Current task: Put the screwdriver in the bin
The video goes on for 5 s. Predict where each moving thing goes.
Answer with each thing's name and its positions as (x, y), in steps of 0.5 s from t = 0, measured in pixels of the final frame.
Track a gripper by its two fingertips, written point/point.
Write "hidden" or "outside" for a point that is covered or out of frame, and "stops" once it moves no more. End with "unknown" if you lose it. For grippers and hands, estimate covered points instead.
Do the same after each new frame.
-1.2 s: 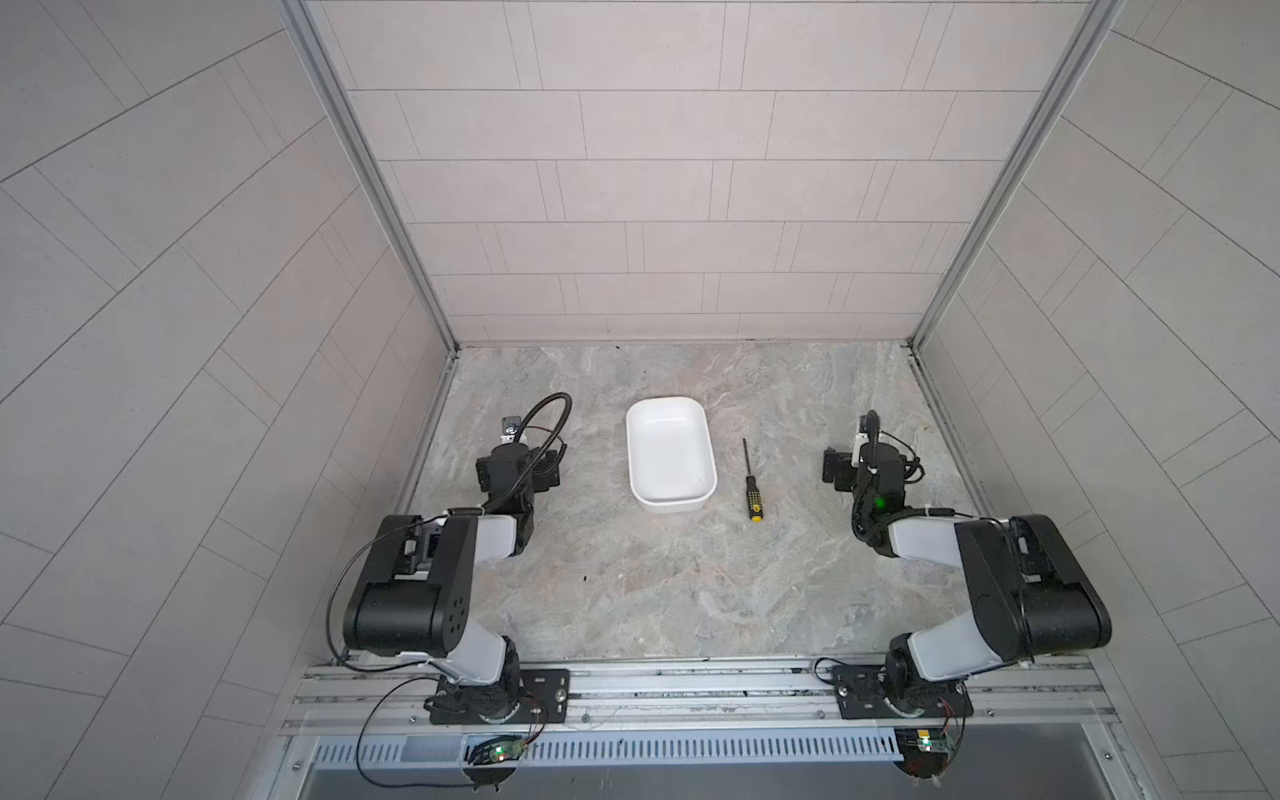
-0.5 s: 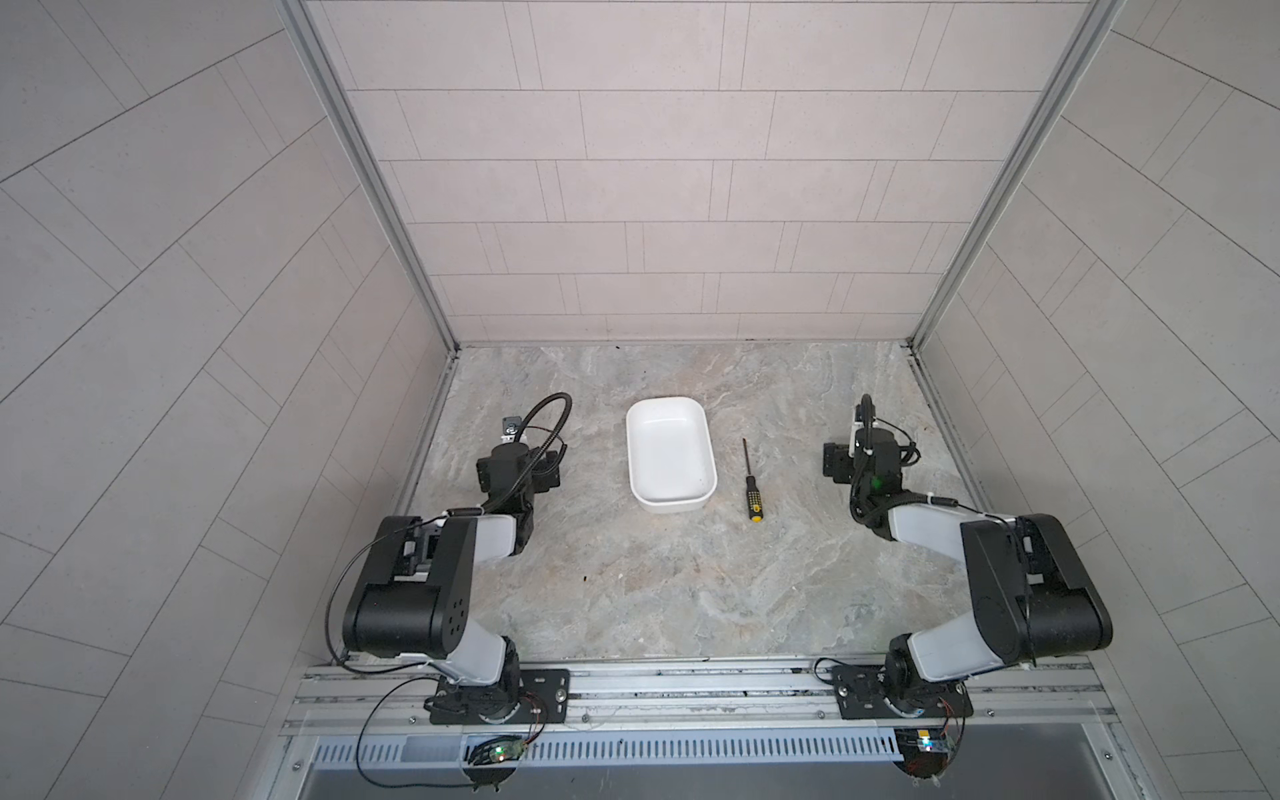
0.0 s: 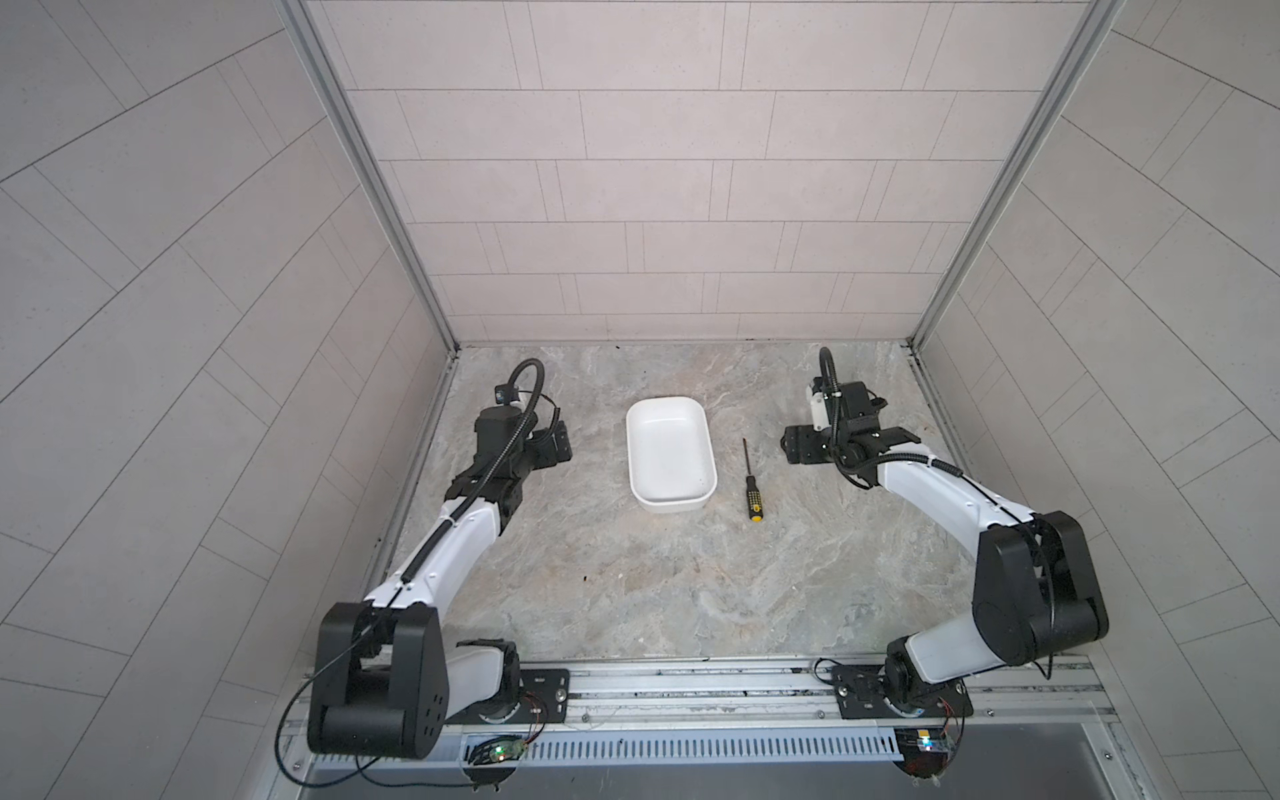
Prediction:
black and yellow screwdriver: (752, 486) (752, 486) (751, 487) (750, 488) (754, 467) (734, 419) (673, 430) (671, 456) (675, 468) stops
left gripper: (526, 460)/(568, 456) (550, 491)/(582, 484) stops
right gripper: (788, 458)/(832, 458) (752, 497)/(787, 495) (745, 506)/(771, 503) (750, 506)/(764, 502) (753, 487)/(767, 483) (731, 444)/(746, 439) (672, 455)/(687, 451) (670, 476)/(685, 472) stops

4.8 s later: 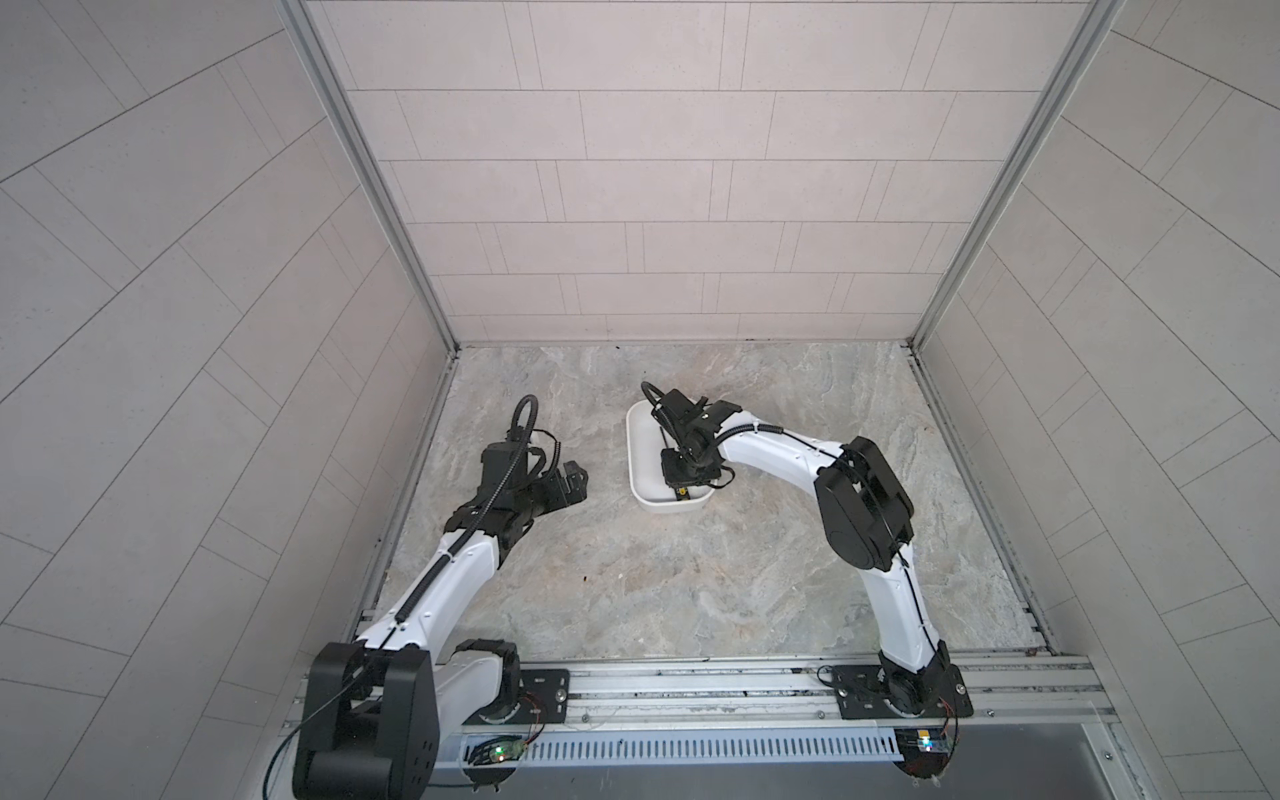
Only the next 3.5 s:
left gripper: (558, 500)/(586, 492) (552, 498)/(580, 490) (522, 481)/(564, 477) (507, 482)/(557, 480) stops
right gripper: (670, 486)/(690, 482) (678, 468)/(698, 464) (808, 484)/(831, 485) (838, 488)/(863, 490) (835, 485)/(862, 487) (830, 482)/(868, 484) stops

